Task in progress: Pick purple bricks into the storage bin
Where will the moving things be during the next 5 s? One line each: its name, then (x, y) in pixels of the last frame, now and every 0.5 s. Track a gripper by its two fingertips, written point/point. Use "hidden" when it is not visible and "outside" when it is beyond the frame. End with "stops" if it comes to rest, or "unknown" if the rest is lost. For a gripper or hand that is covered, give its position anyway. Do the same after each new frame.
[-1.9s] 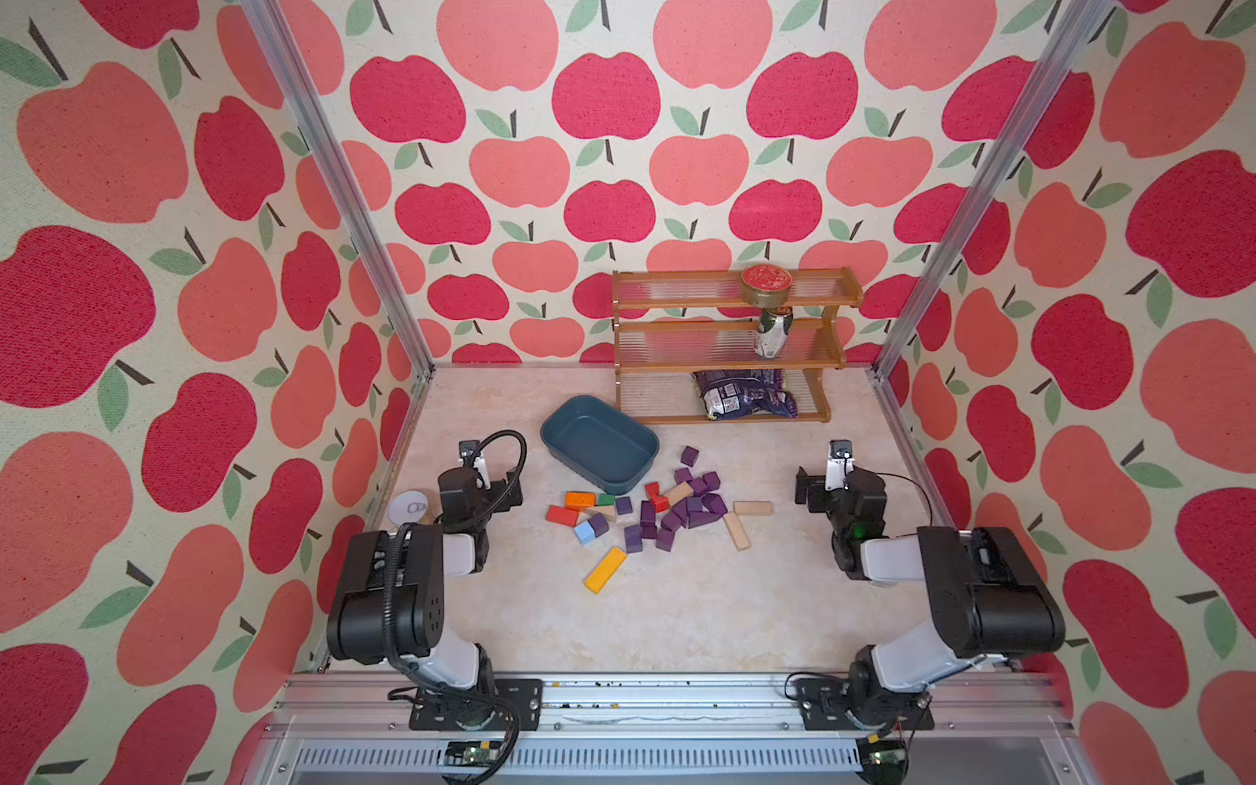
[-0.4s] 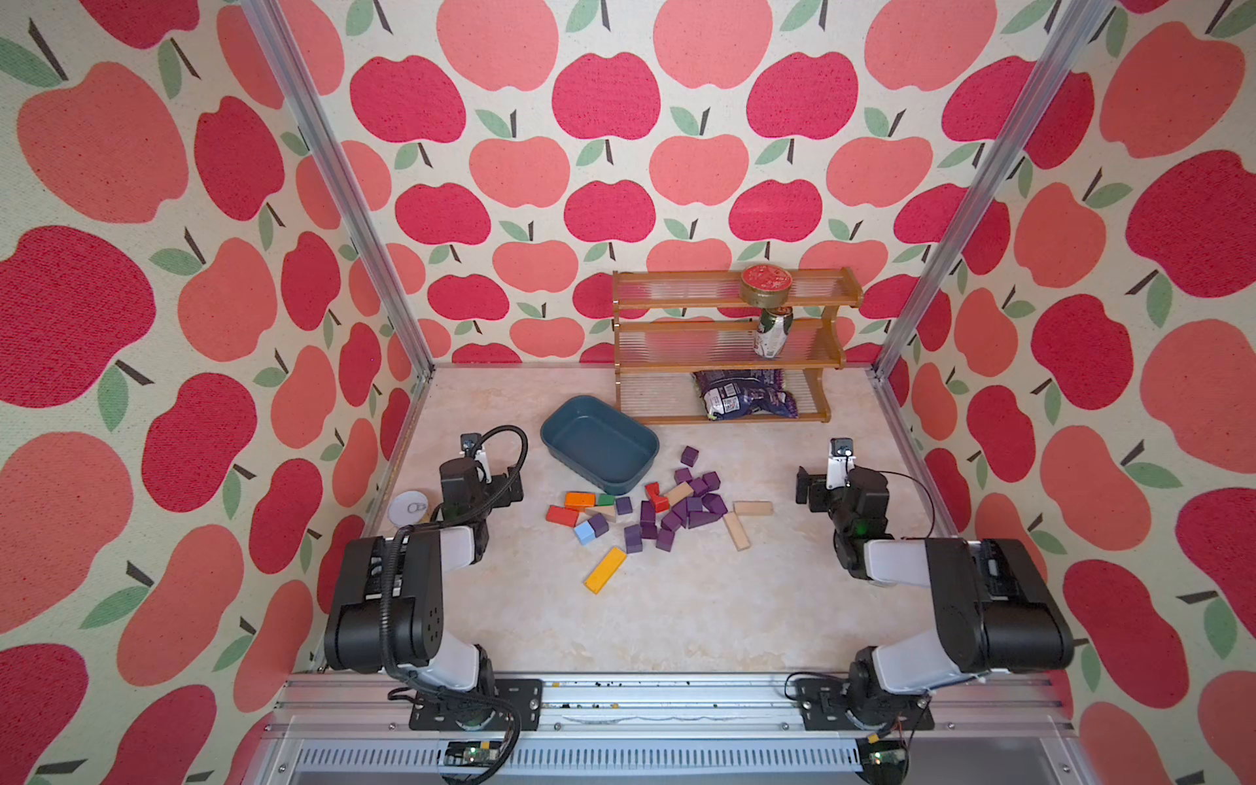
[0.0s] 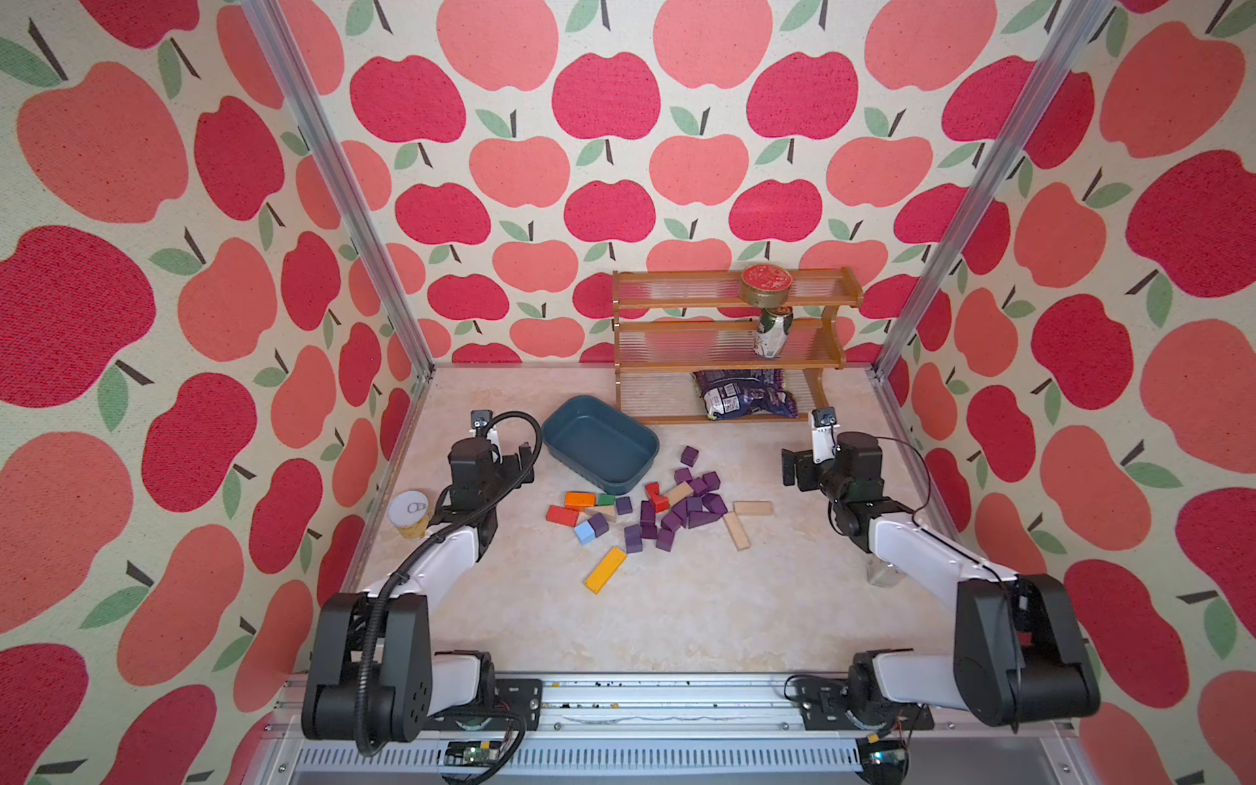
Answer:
robot's left gripper: (476, 449)/(526, 447) (532, 451)/(582, 458) (587, 481)/(631, 507) (612, 524)/(638, 545) (623, 538)/(637, 549) (628, 532)/(638, 539) (621, 516)/(641, 530) (620, 518)/(637, 529) (604, 500)/(626, 511) (610, 509)/(635, 524) (643, 520)/(667, 537)
robot's right gripper: (783, 452)/(831, 444) (760, 474)/(804, 467) (755, 501)/(797, 495) (769, 495)/(815, 488) (771, 497)/(816, 489) stops

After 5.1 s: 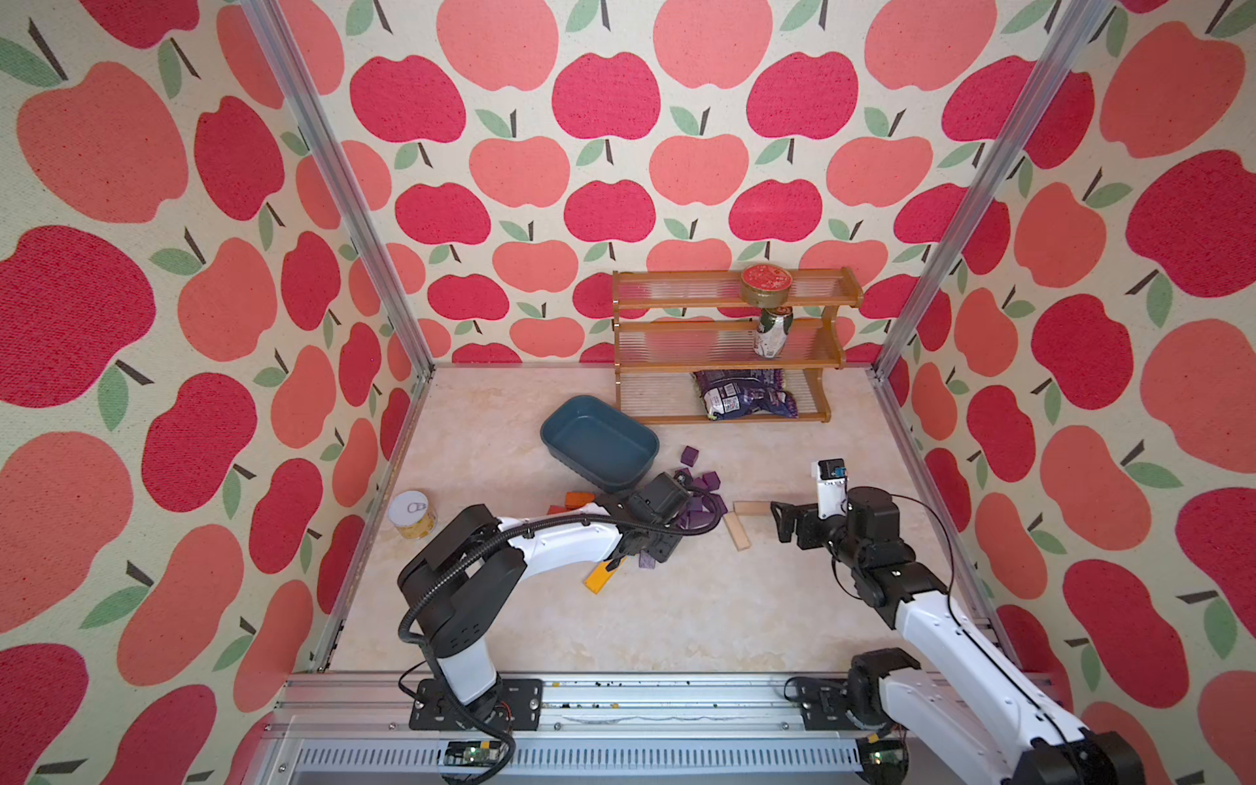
robot's left gripper: (650, 521)/(674, 539) (653, 511)/(678, 528) (574, 499)/(620, 514) (540, 510)/(591, 523) (530, 518)/(581, 528) (525, 520)/(576, 527) stops
robot's right gripper: (772, 505)/(818, 500) (772, 505)/(818, 502) (727, 514)/(768, 503) (676, 507)/(715, 492) (660, 516)/(687, 501) (622, 546)/(644, 532) stops

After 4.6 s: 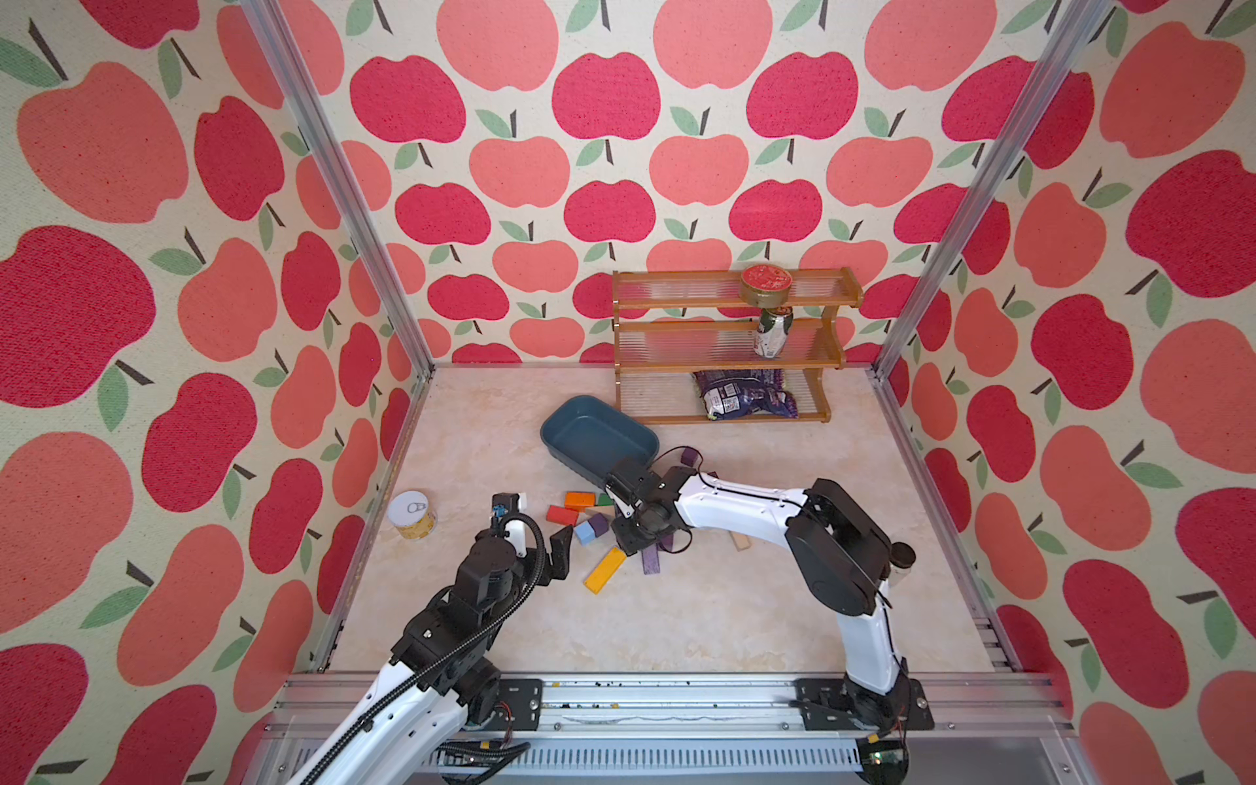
robot's left gripper: (517, 524)/(569, 529) (519, 526)/(570, 530) (519, 525)/(570, 529) (518, 522)/(569, 526) (518, 521)/(569, 524) (522, 509)/(573, 512) (541, 509)/(589, 515) (569, 502)/(615, 511) (586, 505)/(632, 518) (589, 508)/(634, 521) (598, 511)/(643, 525)
robot's right gripper: (620, 545)/(641, 534) (619, 542)/(633, 534) (620, 535)/(633, 527) (618, 450)/(631, 445) (615, 436)/(633, 431) (618, 429)/(644, 419) (682, 447)/(712, 434) (706, 516)/(735, 509) (691, 523)/(717, 519) (688, 519)/(713, 516) (700, 514)/(726, 511)

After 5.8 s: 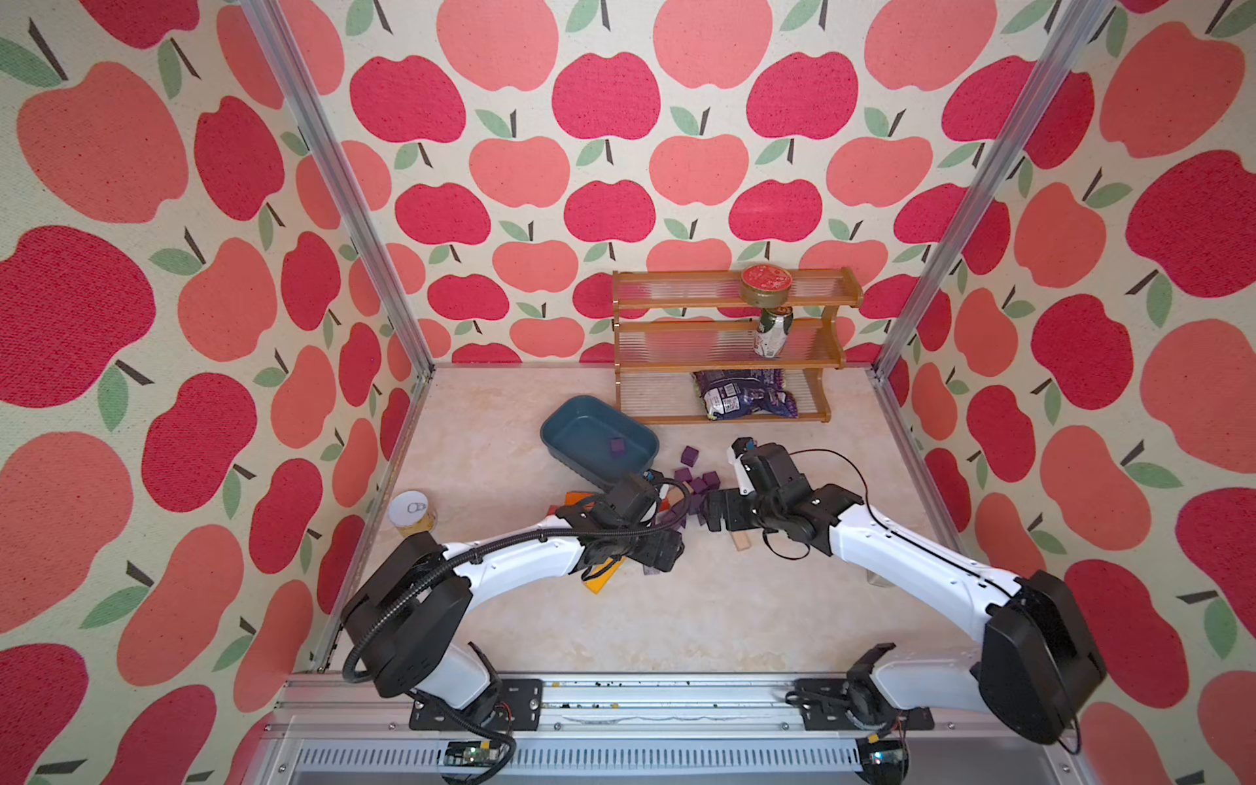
robot's left gripper: (637, 531)/(681, 549) (659, 536)/(686, 548) (658, 534)/(682, 545) (659, 536)/(674, 543) (657, 523)/(669, 530) (625, 464)/(638, 469) (592, 428)/(605, 430) (599, 438)/(614, 440) (585, 432)/(621, 436) (572, 437)/(621, 444) (550, 484)/(600, 496)
robot's right gripper: (702, 508)/(746, 503) (715, 501)/(762, 497) (716, 502)/(764, 498) (717, 505)/(764, 501) (719, 505)/(766, 501) (718, 509)/(765, 505) (714, 510)/(761, 507) (712, 514)/(758, 510) (710, 518)/(756, 514) (703, 523)/(748, 520) (687, 531)/(731, 527)

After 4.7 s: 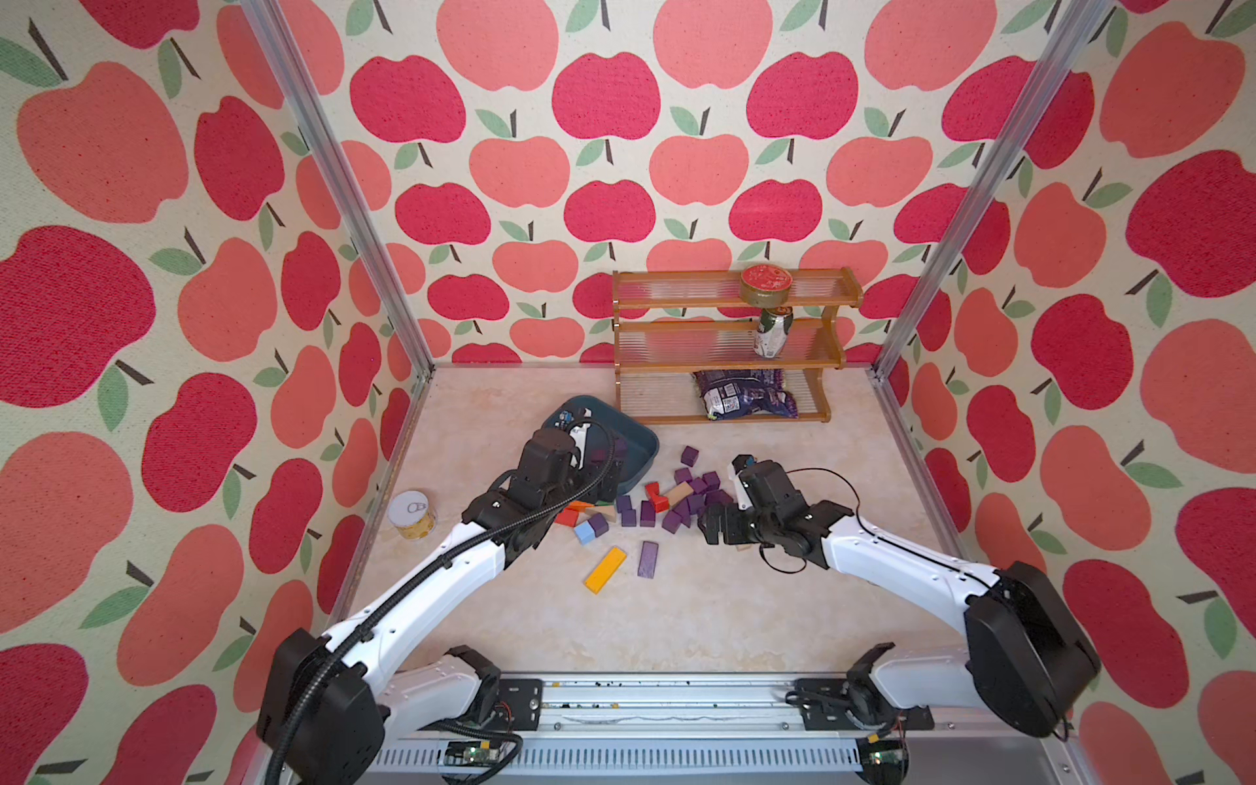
long light purple brick: (648, 559) (648, 559) (648, 559) (648, 559) (648, 559) (649, 558) (652, 557) hidden hidden hidden (636, 444)
robot's left gripper: (569, 452)/(619, 463) (545, 498)/(594, 509) (529, 514)/(579, 522) stops
robot's right gripper: (699, 523)/(742, 521) (669, 530)/(711, 523) (642, 540)/(673, 533) (636, 551)/(664, 544) (640, 554)/(661, 548) (642, 550)/(659, 546) (642, 550)/(658, 546) (646, 549)/(660, 544) (639, 528)/(654, 523) (631, 444)/(645, 440) (627, 433)/(640, 430)

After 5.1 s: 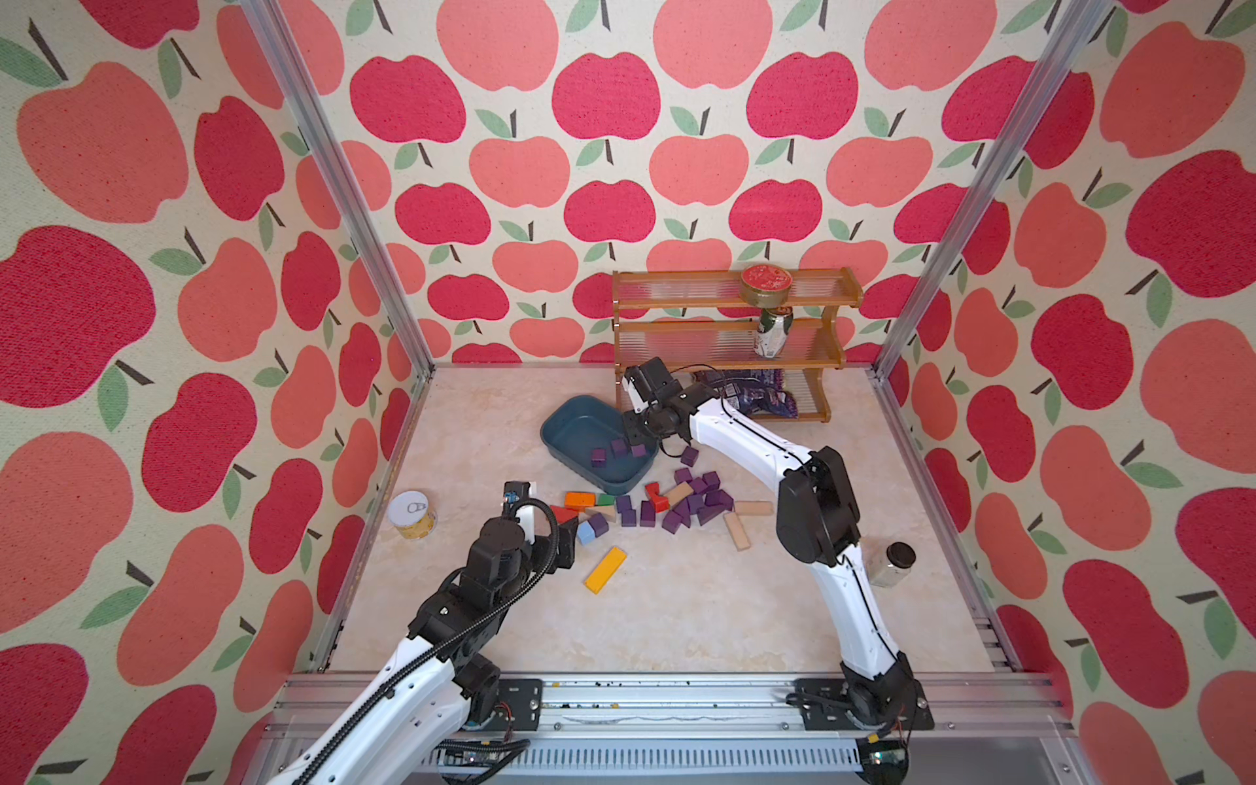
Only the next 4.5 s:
robot's right gripper: (626, 432)/(639, 429) (623, 439)/(644, 433) (639, 439)/(666, 431) (676, 465)/(707, 457) (680, 504)/(704, 501) (659, 519)/(679, 515) (659, 518)/(679, 513) (664, 524)/(681, 519) (665, 522)/(679, 518) (655, 490)/(670, 486)

